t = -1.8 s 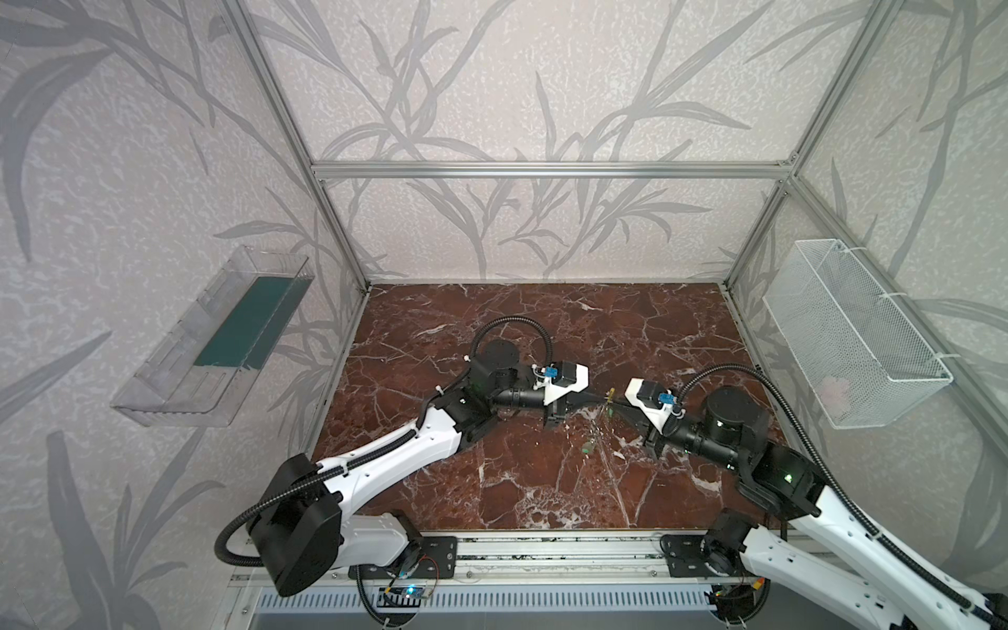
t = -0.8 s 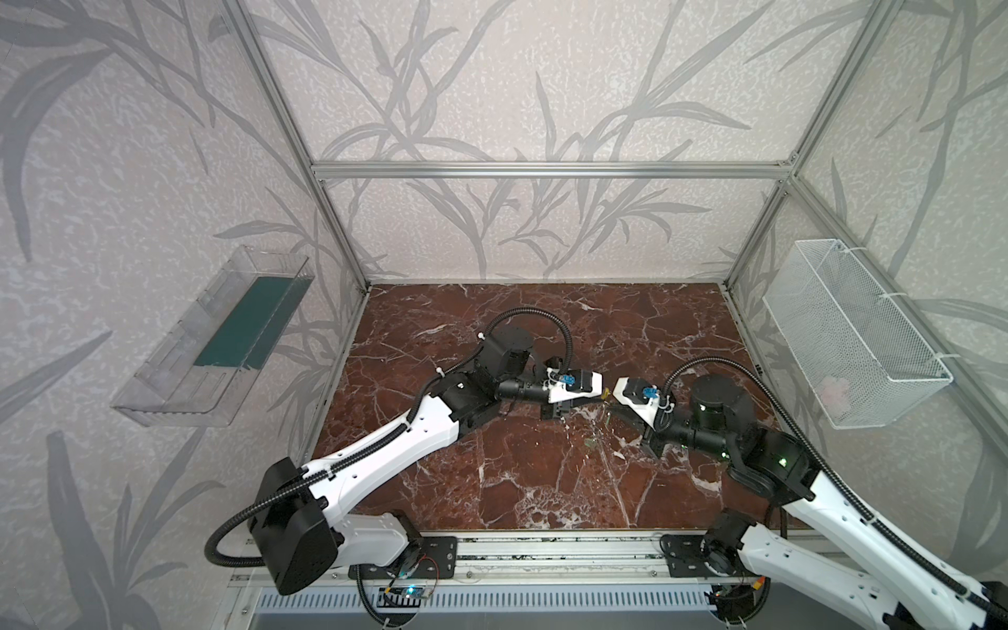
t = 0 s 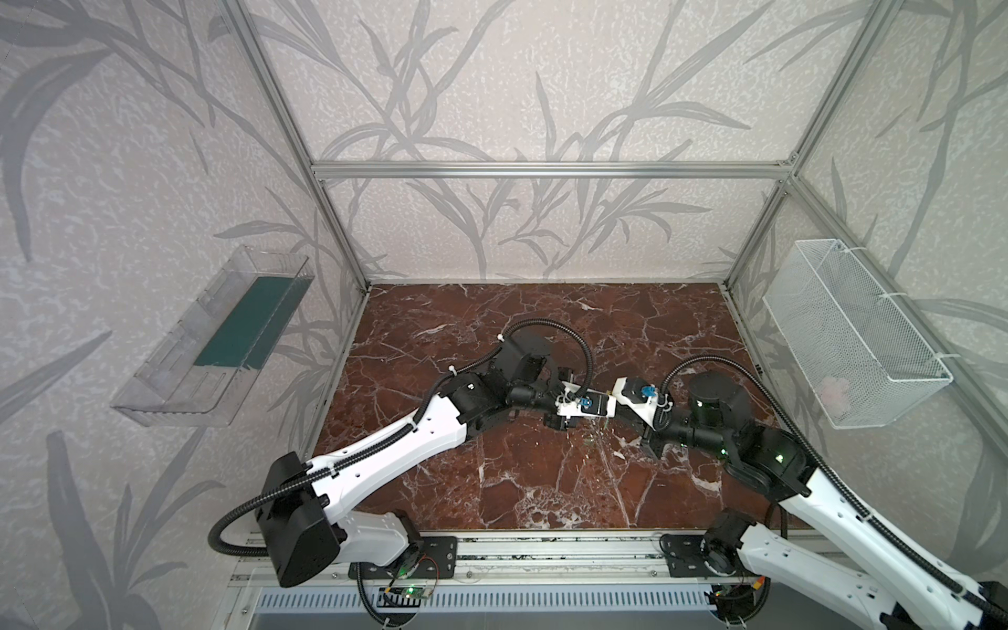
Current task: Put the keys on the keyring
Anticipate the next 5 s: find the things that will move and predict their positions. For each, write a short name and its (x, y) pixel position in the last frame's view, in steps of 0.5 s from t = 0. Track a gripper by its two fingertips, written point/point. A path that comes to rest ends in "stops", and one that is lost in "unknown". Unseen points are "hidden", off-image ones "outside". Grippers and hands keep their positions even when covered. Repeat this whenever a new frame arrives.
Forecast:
metal keyring with yellow sleeve: (602, 419) (601, 413) (601, 402) (602, 391) (603, 392) (605, 394) (609, 396) (606, 398) stops
key with pale green tag: (591, 443) (594, 436) (597, 429) (599, 423) (599, 426) (599, 428) (589, 428) (592, 431) stops
key with bright green tag: (608, 413) (608, 408) (610, 398) (615, 386) (616, 384) (617, 383) (615, 387) (615, 396) (615, 402) (613, 404) (616, 411)
left gripper: (602, 405)/(600, 409) (602, 395)/(600, 400) (604, 383)/(603, 388) (608, 372)/(607, 376) (610, 372)/(608, 376) (611, 372)/(610, 376) (614, 371)/(612, 376) (613, 377)/(612, 382) (613, 382)/(611, 387) stops
right gripper: (608, 405)/(608, 409) (621, 400)/(619, 409) (622, 397)/(619, 406) (615, 393)/(613, 399) (616, 387)/(614, 392) (617, 381)/(616, 386) (615, 390)/(613, 395) (626, 391)/(623, 400) (623, 390)/(621, 397) stops

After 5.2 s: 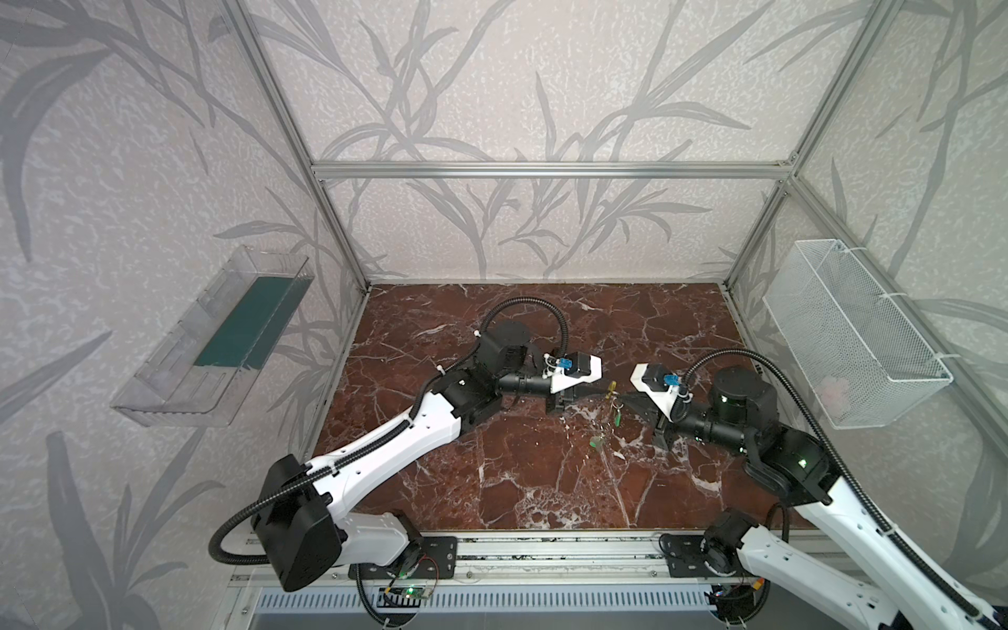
metal keyring with yellow sleeve: (608, 406) (607, 414) (606, 415) (605, 409) (606, 399) (608, 391) (610, 387) (610, 385) (607, 387) (610, 394) (611, 396)
key with pale green tag: (597, 441) (596, 449) (595, 447) (599, 441) (603, 432) (606, 424) (609, 419) (592, 415) (593, 419) (597, 428) (598, 432)
key with bright green tag: (617, 416) (615, 418) (613, 418) (612, 406) (614, 392) (619, 382) (622, 378) (615, 379) (614, 390) (614, 400) (613, 400)
left gripper: (608, 389)/(606, 394) (608, 398)/(606, 403) (608, 400)/(606, 405) (608, 391)/(606, 395) (611, 378)/(610, 382) (616, 368)/(615, 372) (619, 364)/(617, 368) (619, 363)/(617, 368) (617, 369)/(615, 373) stops
right gripper: (619, 395)/(617, 400) (618, 398)/(617, 403) (617, 398)/(617, 403) (628, 399)/(626, 407) (627, 395)/(624, 403) (618, 386)/(616, 392) (621, 379)/(619, 384) (620, 377)/(618, 385) (639, 380)/(635, 392) (621, 380)/(619, 387) (620, 381)/(618, 388)

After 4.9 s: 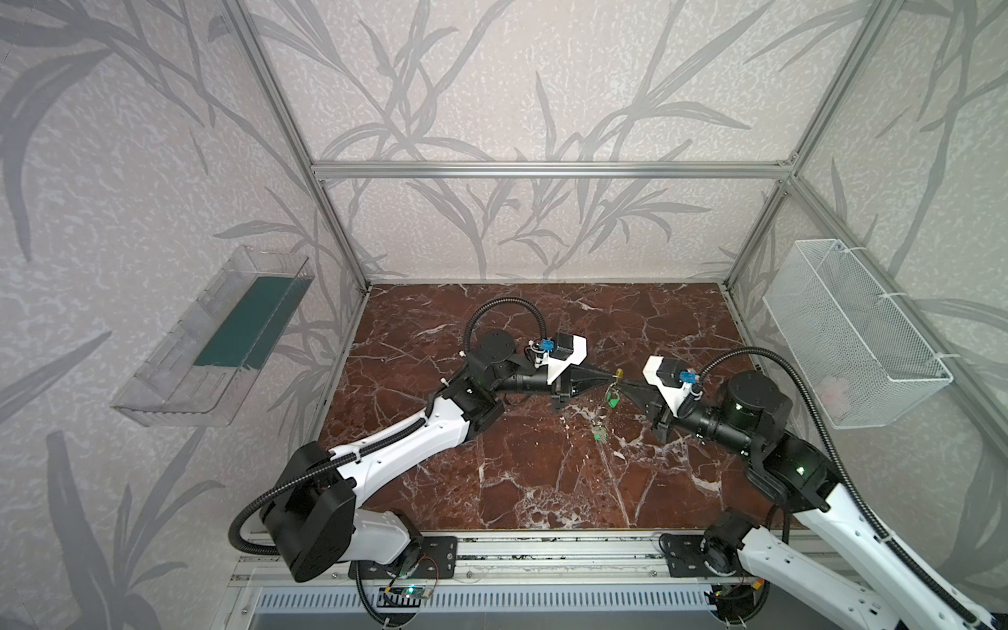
key with bright green tag: (613, 398) (613, 404) (611, 410) (617, 415) (618, 418) (615, 417) (621, 402) (624, 385) stops
left gripper: (614, 375)/(613, 380) (613, 379)/(611, 384) (611, 383)/(610, 388) (611, 391)/(610, 395) (611, 395)/(610, 400) (611, 396)/(610, 400) (616, 380)/(615, 384) (620, 367)/(619, 372) stops

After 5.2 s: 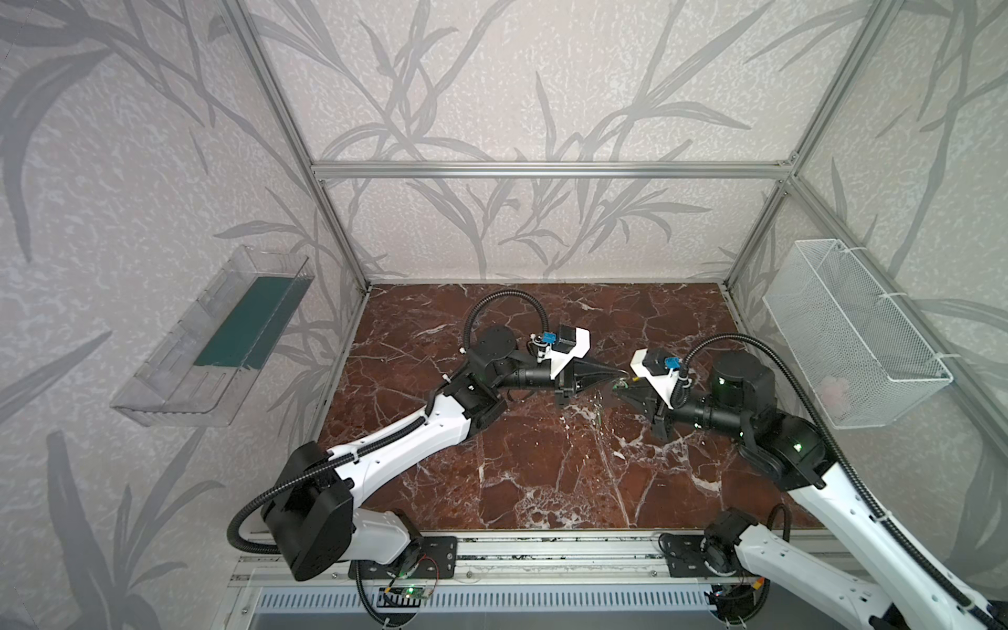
key with bright green tag: (621, 384) (624, 392) (628, 393) (627, 395) (625, 394) (622, 393) (619, 395) (620, 395) (616, 392) (619, 402) (622, 413)
left gripper: (622, 370)/(621, 375) (614, 376)/(613, 381) (615, 380)/(613, 385) (616, 381)/(614, 386) (614, 382)/(613, 387) (613, 382)/(611, 387) (615, 379)/(613, 383) (616, 375)/(614, 379) (616, 373)/(614, 378) (614, 383)/(612, 388) (613, 392)/(611, 397)
right gripper: (617, 386)/(616, 391) (622, 395)/(621, 400) (626, 396)/(625, 401) (625, 397)/(624, 402) (623, 396)/(621, 401) (619, 396)/(618, 401) (626, 396)/(623, 405) (642, 378)/(636, 396) (622, 378)/(621, 383) (622, 387)/(621, 392) (622, 394)/(621, 398)

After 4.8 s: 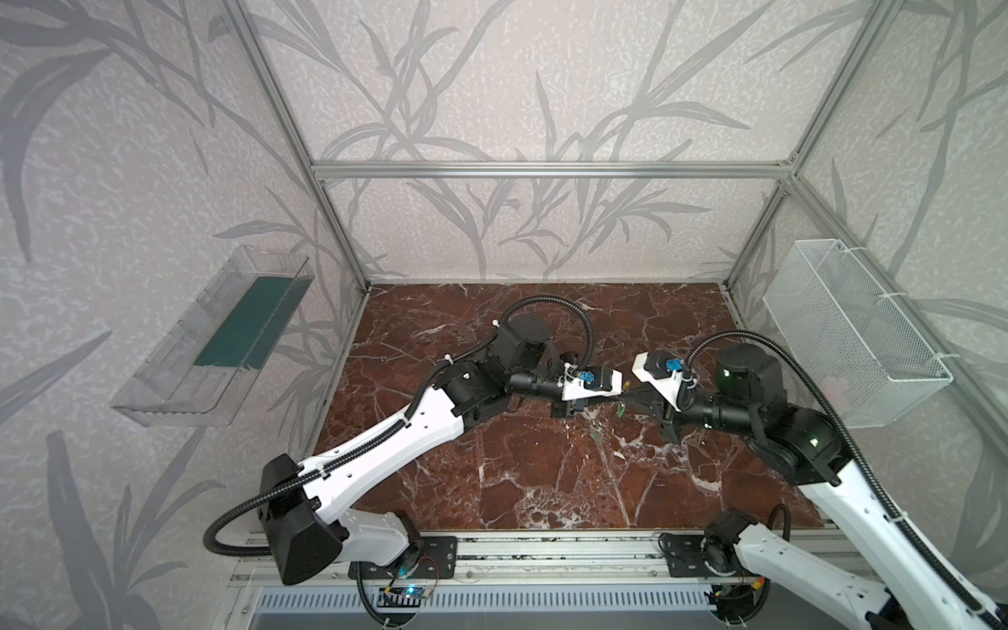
metal keyring with yellow sleeve: (610, 405) (610, 408) (610, 407) (615, 397) (623, 386) (623, 382) (623, 379) (619, 378) (617, 376) (625, 382) (623, 386)
key with pale green tag: (595, 432) (598, 436) (594, 433) (599, 425) (608, 417) (610, 415) (614, 414) (617, 411) (624, 406) (617, 411) (614, 417)
key with bright green tag: (621, 408) (621, 412) (621, 411) (625, 398) (633, 380) (635, 375) (637, 370) (639, 364) (636, 369) (634, 373) (631, 380)
left gripper: (613, 389)/(611, 394) (614, 394)/(612, 399) (615, 392)/(614, 397) (621, 381)/(619, 386) (628, 366)/(626, 371) (632, 360)/(630, 364) (633, 357)/(632, 362) (633, 354)/(632, 359) (633, 354)/(632, 359) (630, 360)/(628, 365) (627, 365)/(625, 370)
right gripper: (622, 392)/(621, 397) (622, 395)/(621, 399) (622, 394)/(621, 399) (632, 398)/(627, 405) (644, 396)/(636, 407) (638, 375)/(632, 386) (637, 368)/(632, 377) (643, 359)/(638, 367) (638, 369)/(635, 375) (633, 374)/(630, 379) (632, 380)/(628, 385)

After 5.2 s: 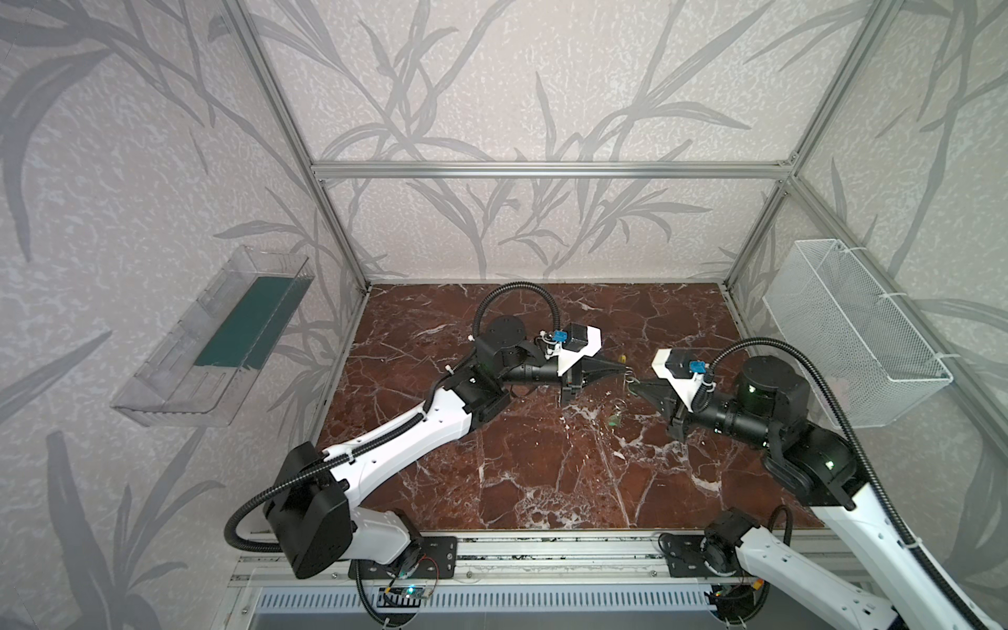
metal keyring with yellow sleeve: (619, 387) (613, 395) (613, 395) (614, 395) (614, 395) (612, 395) (604, 397) (585, 392) (552, 375) (542, 392) (558, 433)
key with pale green tag: (614, 421) (608, 425) (603, 423) (599, 421) (594, 419) (592, 423) (596, 426) (584, 422) (552, 408) (532, 414) (539, 414)
left gripper: (625, 367)/(624, 372) (621, 373)/(619, 378) (618, 373)/(616, 378) (615, 373)/(614, 378) (613, 373)/(611, 378) (612, 374)/(611, 378) (608, 378)/(607, 383) (588, 372)/(586, 377) (544, 348)/(540, 356) (524, 341)/(520, 351) (528, 346)/(523, 356)
right gripper: (632, 383)/(628, 387) (633, 383)/(630, 387) (629, 384)/(627, 389) (626, 385)/(624, 390) (622, 386)/(621, 391) (621, 385)/(620, 390) (621, 384)/(620, 389) (607, 379)/(605, 384) (573, 365)/(571, 371) (570, 379)/(568, 386) (586, 414)/(586, 422)

